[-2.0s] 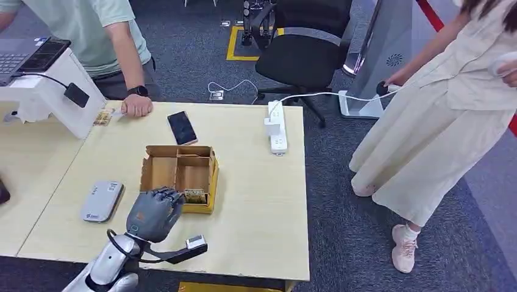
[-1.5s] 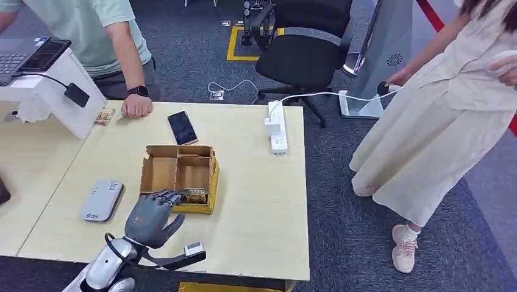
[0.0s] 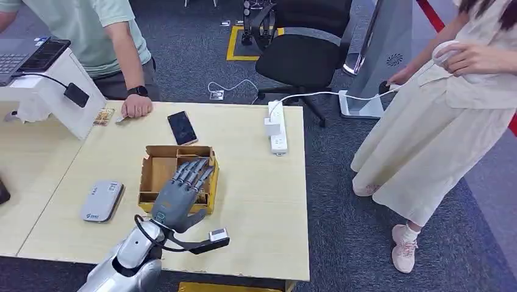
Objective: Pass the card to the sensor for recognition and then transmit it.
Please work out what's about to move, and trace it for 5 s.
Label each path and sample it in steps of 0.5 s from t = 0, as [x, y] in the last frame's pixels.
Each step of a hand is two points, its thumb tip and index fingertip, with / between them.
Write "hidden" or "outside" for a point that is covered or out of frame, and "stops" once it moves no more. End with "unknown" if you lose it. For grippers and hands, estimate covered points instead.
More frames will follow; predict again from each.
yellow cardboard box with dividers: [179, 179] [179, 179] [179, 179] [179, 179] [179, 179] [179, 180] [176, 183] [173, 187] stops
gold printed card: [195, 196] [195, 196] [195, 196] [195, 196] [195, 196] hidden hidden hidden hidden [151, 238] [151, 238]
gold printed card: [188, 156] hidden hidden hidden [188, 156] [188, 156] [186, 158] [182, 162] [180, 164] [180, 164] hidden
white VR controller: [457, 59] [449, 62] [452, 68] [462, 69] [464, 68] [465, 66] [471, 60] [480, 51] [489, 44] [492, 41] [486, 40]
robot hand: [204, 211]/[213, 169] [208, 202]/[216, 160] [206, 198]/[214, 157] [204, 198]/[213, 159] [200, 196]/[203, 171] [202, 198]/[205, 186] [203, 200]/[207, 192] [201, 200]/[205, 191] [194, 193]/[200, 184] [184, 182]/[193, 168] [183, 181]/[194, 153]
human hand on the right: [449, 46]/[436, 56] [441, 47]/[427, 57] [445, 52]/[431, 64] [454, 53]/[440, 66] [456, 53]/[441, 66] [456, 51]/[442, 64] [463, 44]/[448, 57] [474, 33]/[459, 47] [485, 26]/[469, 41] [488, 24]/[472, 39] [479, 22]/[462, 34]

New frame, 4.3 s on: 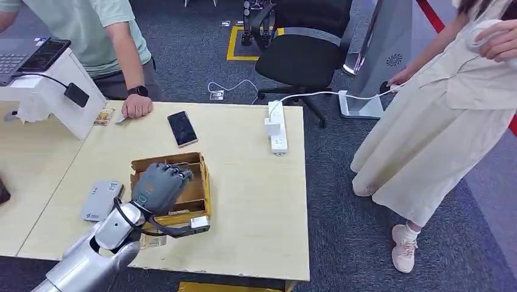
white VR controller: [494, 42] [489, 41] [479, 41] [455, 40] [439, 40] [442, 43] [457, 48] [477, 53] [486, 45] [474, 38] [449, 34]
robot hand: [185, 183]/[192, 174] [183, 180]/[193, 159] [184, 186]/[198, 147] [193, 179]/[205, 138] [202, 174]/[216, 133] [204, 169]/[219, 129] [199, 166]/[213, 126] [186, 169]/[200, 129] [175, 177]/[190, 137] [178, 182]/[193, 141] [186, 177]/[205, 136]
human hand on the right: [490, 26]/[474, 41] [484, 22]/[467, 35] [468, 22]/[451, 34] [448, 22]/[430, 33] [434, 23]/[416, 35] [437, 25]/[419, 38] [452, 29]/[435, 43] [471, 35]/[454, 50] [477, 26]/[461, 42] [463, 21]/[447, 36] [438, 17]/[423, 32]

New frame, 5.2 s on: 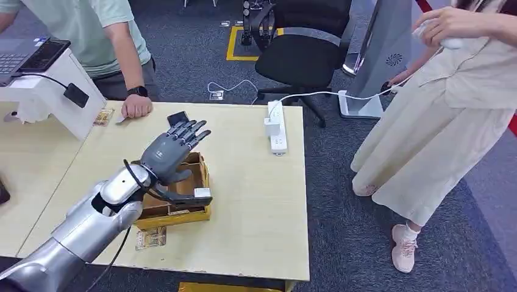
gold printed card: hidden hidden hidden [180, 164] [180, 164] [182, 164] [185, 163] [182, 159] [170, 149] [163, 134] [160, 113]
white VR controller: [438, 31] [444, 37] [459, 46] [470, 48] [478, 48] [482, 42] [483, 33] [483, 24] [480, 15] [462, 11] [437, 11]
robot hand: [191, 173]/[210, 131] [195, 163]/[216, 123] [187, 163]/[208, 125] [170, 166]/[191, 127] [171, 164]/[188, 132] [173, 163]/[186, 139] [175, 164]/[184, 147] [173, 158]/[179, 147] [163, 142]/[169, 133] [156, 125]/[163, 117] [151, 105]/[157, 98]
human hand with wristwatch: [123, 114]/[129, 117] [123, 114]/[129, 117] [123, 114]/[129, 117] [123, 114]/[129, 117] [123, 114]/[129, 117] [123, 114]/[130, 118] [124, 115]/[130, 120] [124, 114]/[131, 120] [124, 112]/[132, 117] [130, 105]/[140, 110] [143, 96]/[157, 104]
human hand on the right: [428, 14]/[413, 29] [433, 20]/[418, 35] [446, 28]/[430, 44] [458, 31]/[442, 49] [465, 31]/[448, 50] [470, 25]/[453, 43] [474, 15]/[457, 32] [474, 7]/[459, 21] [471, 2]/[458, 10] [452, 1]/[439, 6] [429, 1]/[418, 10]

